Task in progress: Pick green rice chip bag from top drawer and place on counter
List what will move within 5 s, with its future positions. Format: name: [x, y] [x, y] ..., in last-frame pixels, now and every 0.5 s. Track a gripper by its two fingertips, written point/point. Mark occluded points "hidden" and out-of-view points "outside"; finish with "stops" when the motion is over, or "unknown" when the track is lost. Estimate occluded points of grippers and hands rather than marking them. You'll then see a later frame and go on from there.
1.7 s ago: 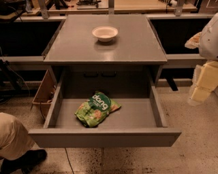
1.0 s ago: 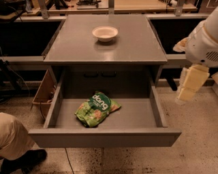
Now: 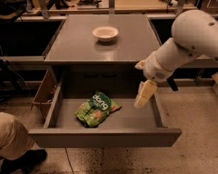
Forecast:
robot gripper with yellow fingers: [138, 106]/[136, 67] [131, 109]/[130, 70] [122, 110]/[122, 74] [111, 112]/[112, 78] [101, 115]/[103, 83] [97, 115]/[101, 85] [96, 114]/[102, 89] [96, 113]/[101, 92] [95, 110]/[99, 97] [97, 106]/[101, 94] [99, 103]/[103, 91]

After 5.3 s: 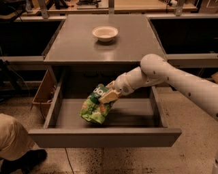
green rice chip bag: [98, 104] [105, 94] [112, 79] [111, 76] [114, 65] [118, 50] [121, 39] [122, 36] [124, 38] [127, 40] [128, 40]
robot gripper with yellow fingers: [100, 101]/[104, 89] [106, 90]/[110, 78] [114, 75]/[118, 62] [114, 72]/[118, 59] [116, 62]/[120, 48] [119, 47]/[123, 33] [123, 36]/[127, 22] [123, 34]/[128, 20] [126, 35]/[130, 22] [128, 37]/[133, 25] [129, 37]/[134, 25]

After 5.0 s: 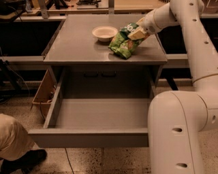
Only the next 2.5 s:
robot gripper with yellow fingers: [129, 37]/[134, 25] [128, 43]/[135, 22] [129, 47]/[139, 17] [137, 43]/[148, 13] [154, 36]/[167, 5] [167, 29]/[182, 0]

